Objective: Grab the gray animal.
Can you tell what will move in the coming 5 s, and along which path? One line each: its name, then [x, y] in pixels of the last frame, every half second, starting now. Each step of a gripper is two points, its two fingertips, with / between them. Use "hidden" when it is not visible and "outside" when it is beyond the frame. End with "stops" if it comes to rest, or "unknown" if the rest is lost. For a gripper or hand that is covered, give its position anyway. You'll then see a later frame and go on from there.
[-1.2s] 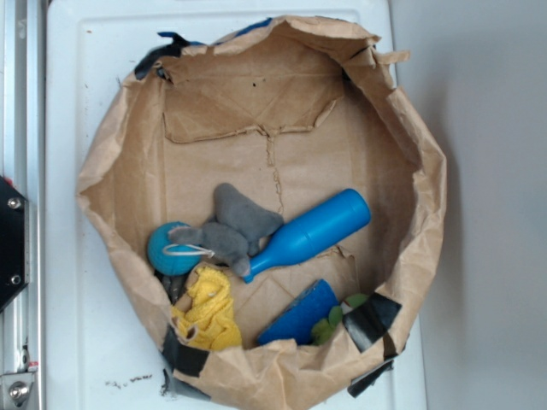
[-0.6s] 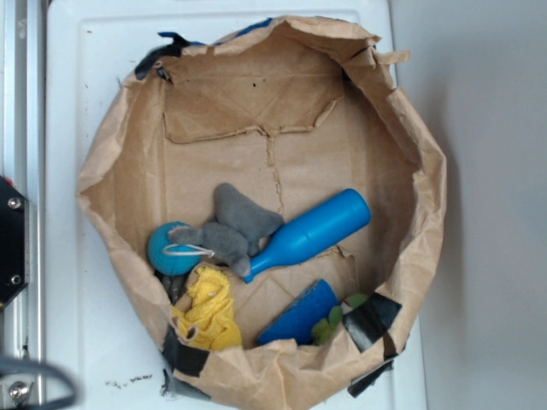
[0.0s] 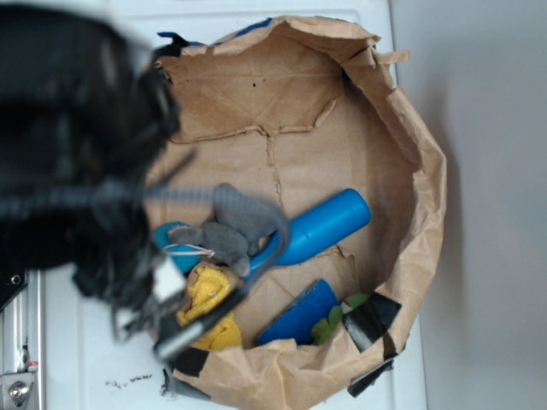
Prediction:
black robot gripper: [174, 272]/[128, 201] [179, 258]/[137, 188] [230, 249]/[191, 186] [263, 247]/[226, 189] [247, 244]/[212, 187] [225, 242]/[190, 186] [227, 253]/[193, 198] [259, 258]/[228, 207] [263, 250]/[230, 198] [262, 263]/[230, 214] [266, 265]/[234, 215]

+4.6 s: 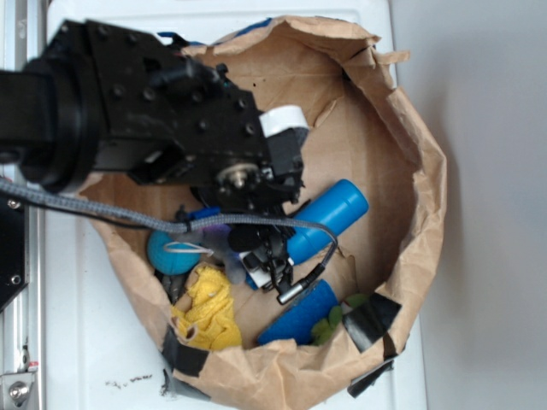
gray plush animal: [230, 226] [234, 223] [239, 220] [242, 222] [243, 227] [243, 227] [236, 230] [229, 235] [224, 232] stops
blue plastic bottle: [314, 228] [322, 235] [329, 240] [332, 241] [332, 243] [332, 243] [329, 241] [324, 239] [321, 237] stops
black robot gripper: [262, 264]/[230, 214] [267, 265]/[235, 215] [274, 264]/[241, 214] [271, 251]/[237, 199] [262, 231]/[226, 176] [261, 240]/[225, 186] [265, 261]/[230, 210] [263, 272]/[232, 223] [258, 271]/[231, 227] [254, 265]/[233, 233] [251, 261]/[236, 237]

